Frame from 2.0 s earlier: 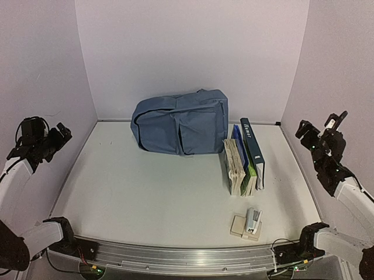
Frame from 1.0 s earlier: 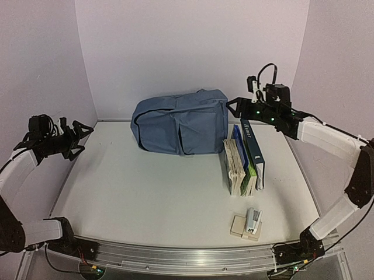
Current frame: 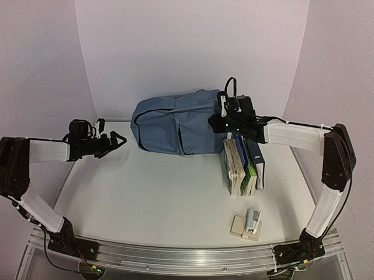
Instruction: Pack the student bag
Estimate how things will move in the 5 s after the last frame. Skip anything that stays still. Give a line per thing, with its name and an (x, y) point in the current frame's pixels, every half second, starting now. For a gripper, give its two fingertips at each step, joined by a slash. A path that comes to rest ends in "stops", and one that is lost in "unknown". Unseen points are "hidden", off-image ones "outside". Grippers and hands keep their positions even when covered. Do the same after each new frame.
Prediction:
blue backpack: (181, 124) (181, 124) (179, 122) (166, 116) (147, 123) (142, 126) (146, 127) (149, 128) stops
left gripper: (126, 141)/(113, 149) (137, 128)/(133, 132) (134, 121)/(133, 123) (126, 98)/(125, 100) (129, 84)/(129, 87) (134, 80)/(134, 83) (141, 81)/(140, 84) (147, 83)/(146, 85) (140, 88)/(139, 90) (128, 94)/(127, 97) (117, 128)/(116, 130)
right gripper: (208, 121)/(213, 116) (210, 121)/(214, 117) (210, 121)/(212, 118) (207, 120)/(209, 118) (199, 119)/(201, 116) (193, 118)/(195, 114) (187, 117)/(189, 113) (181, 116)/(184, 112) (170, 123)/(174, 119) (156, 135)/(161, 131) (155, 137)/(161, 133)

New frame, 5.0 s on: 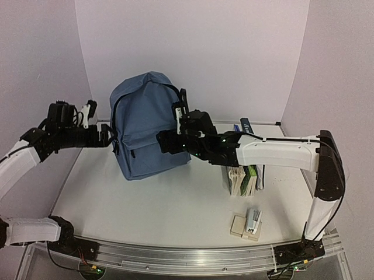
blue backpack: (150, 128) (150, 128) (150, 128) (150, 128) (150, 128) (150, 128) (150, 128) (146, 129) (137, 159) (124, 159) (124, 159)
left gripper: (116, 134)/(116, 136) (116, 149)/(115, 150) (117, 149)/(117, 151) (119, 147)/(118, 149) (119, 149)/(119, 150) (117, 148)/(117, 150) (115, 139)/(115, 141) (116, 129)/(116, 131) (120, 137)/(119, 138) (119, 153)/(119, 155) (116, 158)/(116, 160)
right gripper: (156, 136)/(162, 132) (167, 132)/(174, 127) (171, 132)/(178, 127) (172, 134)/(179, 129) (172, 134)/(180, 128) (174, 134)/(181, 128) (171, 136)/(180, 131) (138, 140)/(147, 136) (127, 154)/(134, 152) (134, 166)/(140, 164) (138, 175)/(143, 172)

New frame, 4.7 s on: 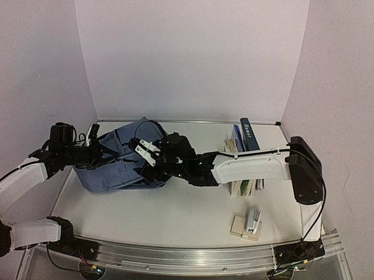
blue backpack: (124, 159) (125, 159) (126, 159) (123, 158) (123, 158) (124, 158) (128, 160) (137, 163) (147, 168) (149, 170) (149, 171)
left gripper: (119, 154)/(119, 156) (115, 161)/(114, 162) (110, 167)/(110, 169) (106, 166)/(105, 168) (108, 164)/(107, 167) (109, 166)/(108, 168) (107, 169)/(106, 171) (100, 169)/(100, 171) (94, 163)/(94, 164) (100, 161)/(99, 163) (100, 165)/(99, 167)
right gripper: (133, 169)/(139, 167) (141, 178)/(145, 175) (149, 186)/(151, 183) (148, 181)/(151, 178) (128, 176)/(134, 173) (124, 177)/(128, 174) (132, 181)/(134, 179) (144, 189)/(146, 187) (143, 189)/(146, 187) (118, 185)/(123, 182) (107, 187)/(111, 184)

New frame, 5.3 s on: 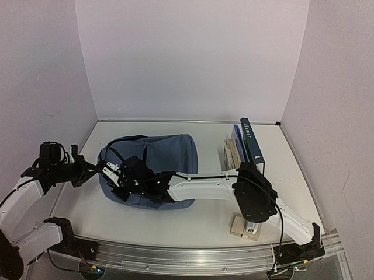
blue backpack: (150, 171) (148, 181) (147, 186) (149, 188) (150, 190) (151, 191) (151, 191) (152, 192) (153, 195) (153, 200) (150, 201)
left gripper: (99, 168)/(99, 170) (93, 167)/(93, 169) (91, 166)/(90, 168) (94, 162)/(93, 164) (96, 161)/(95, 163) (98, 160)/(98, 162) (99, 160)/(98, 162) (100, 162)/(99, 164) (102, 163)/(102, 165) (106, 162)/(105, 163) (114, 156)/(114, 158)
right gripper: (109, 187)/(111, 185) (116, 212)/(118, 209) (121, 224)/(123, 222) (112, 216)/(116, 213) (101, 202)/(106, 200) (89, 189)/(96, 186) (91, 189)/(97, 186) (97, 191)/(101, 189) (104, 200)/(106, 198) (104, 211)/(106, 209) (100, 213)/(102, 211)

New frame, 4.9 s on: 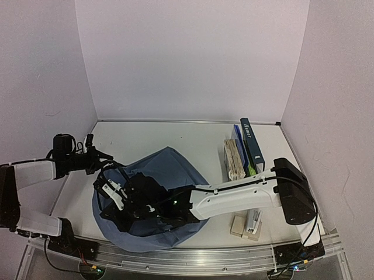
blue backpack: (150, 201) (150, 197) (152, 196) (153, 196) (156, 194) (161, 189) (166, 184) (165, 184) (163, 183) (158, 178) (155, 180)
left gripper: (113, 157)/(113, 159) (122, 147)/(121, 149) (114, 144)/(105, 153) (106, 164)/(97, 176) (105, 177)/(98, 189) (107, 176)/(99, 188) (108, 175)/(100, 188) (114, 170)/(104, 186) (113, 171)/(107, 182) (101, 169)/(99, 172) (97, 164)/(95, 167)
right gripper: (100, 215)/(102, 212) (98, 202)/(101, 200) (101, 196)/(104, 193) (106, 206)/(109, 203) (112, 210)/(114, 207) (118, 202)/(120, 199) (124, 194)/(126, 191) (129, 183)/(131, 180) (135, 174)/(137, 171) (160, 162)/(162, 159) (181, 175)/(183, 172)

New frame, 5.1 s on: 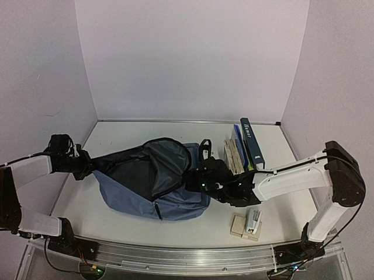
blue backpack: (154, 180) (150, 177) (150, 179) (150, 180) (150, 180) (151, 177) (151, 183) (150, 187) stops
left gripper: (96, 163)/(95, 167) (106, 149)/(105, 153) (106, 150)/(105, 153) (106, 150)/(105, 153) (107, 151)/(106, 155) (95, 159)/(94, 163) (94, 162)/(93, 165) (97, 153)/(89, 167) (97, 141)/(86, 155) (108, 141)/(97, 154) (109, 144)/(98, 157)
right gripper: (183, 177)/(185, 174) (169, 174)/(176, 167) (171, 153)/(177, 148) (148, 149)/(155, 143) (141, 148)/(145, 145) (174, 140)/(176, 137) (186, 159)/(187, 156) (179, 162)/(185, 155) (208, 130)/(215, 123) (249, 132)/(252, 120) (244, 143)/(247, 131)

